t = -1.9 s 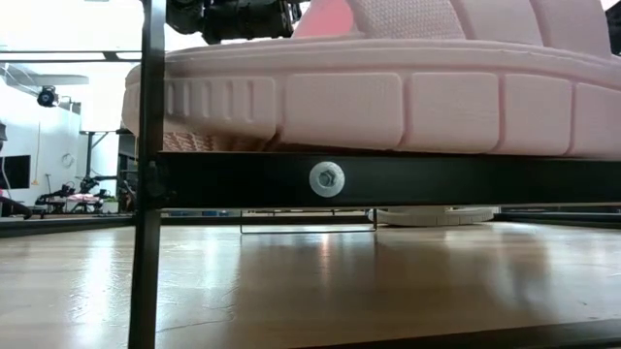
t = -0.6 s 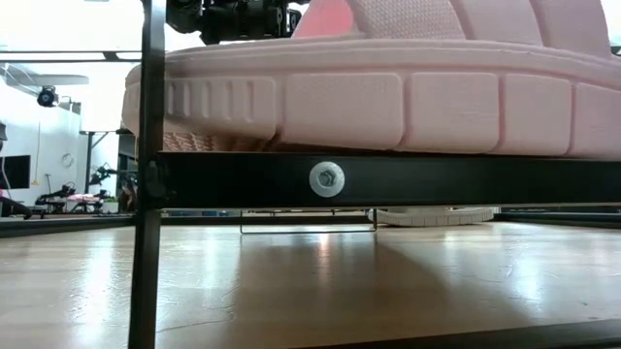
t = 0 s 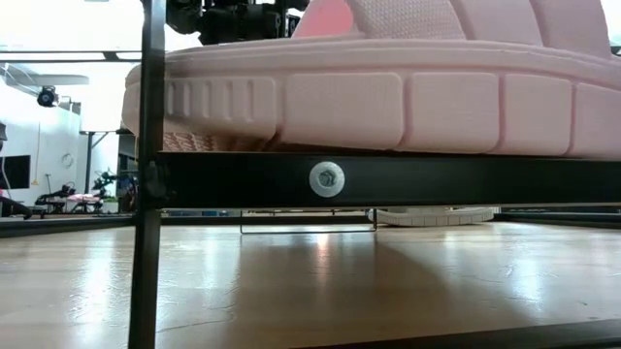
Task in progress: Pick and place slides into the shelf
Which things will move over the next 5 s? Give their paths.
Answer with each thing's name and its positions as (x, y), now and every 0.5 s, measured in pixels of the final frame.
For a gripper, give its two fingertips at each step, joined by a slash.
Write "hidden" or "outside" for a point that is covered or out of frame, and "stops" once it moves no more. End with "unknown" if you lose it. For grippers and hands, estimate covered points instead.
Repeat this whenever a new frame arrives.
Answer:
beige slide sandal: hidden hidden hidden hidden hidden hidden hidden hidden hidden (305, 7) (280, 20)
robot's left gripper: (332, 31)/(333, 10) (333, 28)/(334, 7) (330, 33)/outside (330, 41)/(332, 4) (331, 43)/(334, 6) (332, 39)/(333, 10) (332, 28)/(333, 25) (332, 26)/(332, 23) (321, 21)/(321, 18) (297, 11)/(297, 8) (256, 42)/(256, 39)
robot's right gripper: (416, 44)/(416, 44) (397, 37)/(397, 37) (400, 26)/(400, 26) (395, 17)/(395, 17) (379, 18)/(379, 18) (369, 7)/(369, 7) (369, 7)/(369, 7) (367, 3)/(370, 10) outside/(373, 10) (389, 3)/(397, 21) (398, 8)/(406, 24)

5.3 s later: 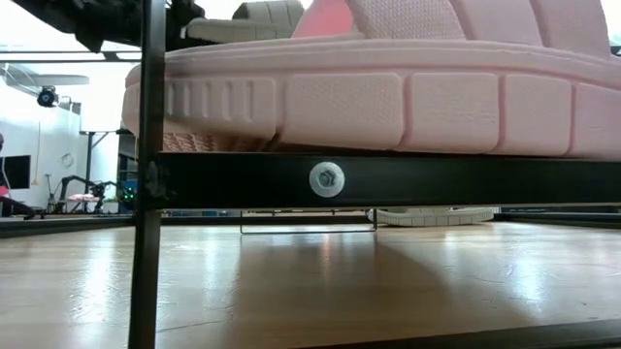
beige slide sandal: (264, 29) (262, 34) (268, 33) (281, 10) (270, 1) (270, 0) hidden hidden hidden hidden hidden
robot's left gripper: (236, 41)/(236, 37) (232, 49)/(233, 45) (240, 52)/(241, 48) (256, 21)/(257, 18) outside outside outside outside outside outside outside
robot's right gripper: (398, 18)/(406, 33) (400, 37)/(409, 51) (393, 26)/(400, 40) (393, 22)/(400, 37) outside/(408, 13) outside outside outside outside outside outside

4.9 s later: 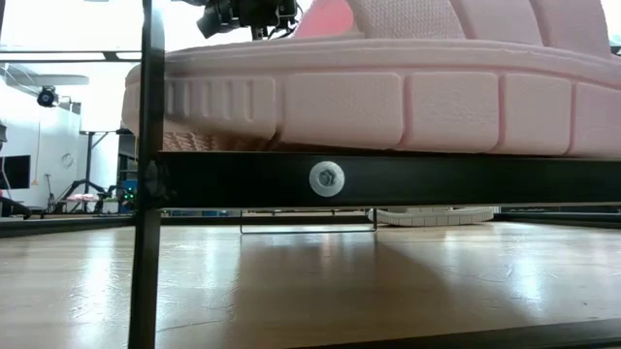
robot's left gripper: outside outside (296, 2)/outside outside outside outside outside outside outside outside outside
robot's right gripper: outside outside outside outside outside outside/(366, 3) (359, 4)/(360, 9) outside outside outside outside

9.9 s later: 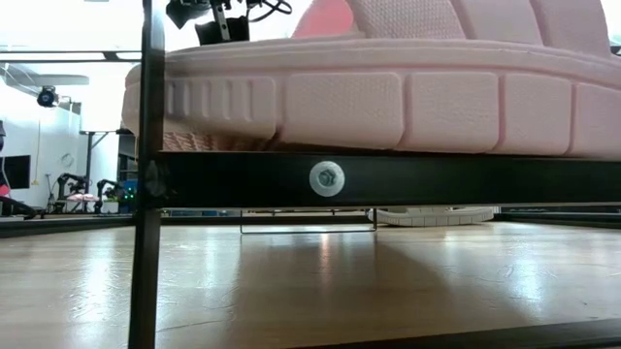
beige slide sandal: hidden hidden hidden hidden hidden hidden hidden (351, 51) (346, 44) (339, 35) (335, 29)
robot's right gripper: outside outside outside outside outside outside outside (405, 3)/(407, 7) (399, 10)/(400, 14) (399, 24)/(400, 27) (405, 55)/(406, 58)

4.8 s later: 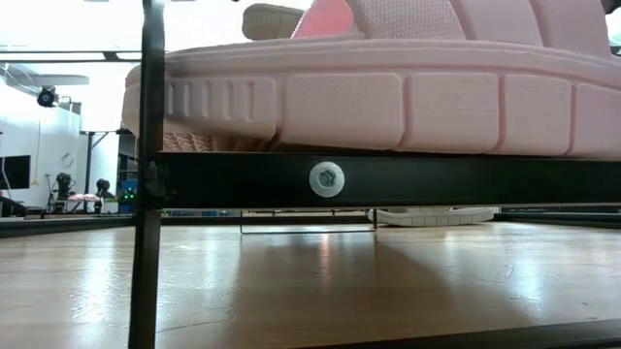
robot's right gripper: (403, 44)/(403, 47) (408, 69)/(409, 72) (385, 104)/(386, 108) (386, 122)/(387, 126) (381, 135)/(383, 138) (380, 150)/(381, 153) (372, 164)/(374, 168) (371, 167)/(372, 170) (372, 171)/(374, 174) (374, 179)/(375, 182) (374, 180)/(379, 190)

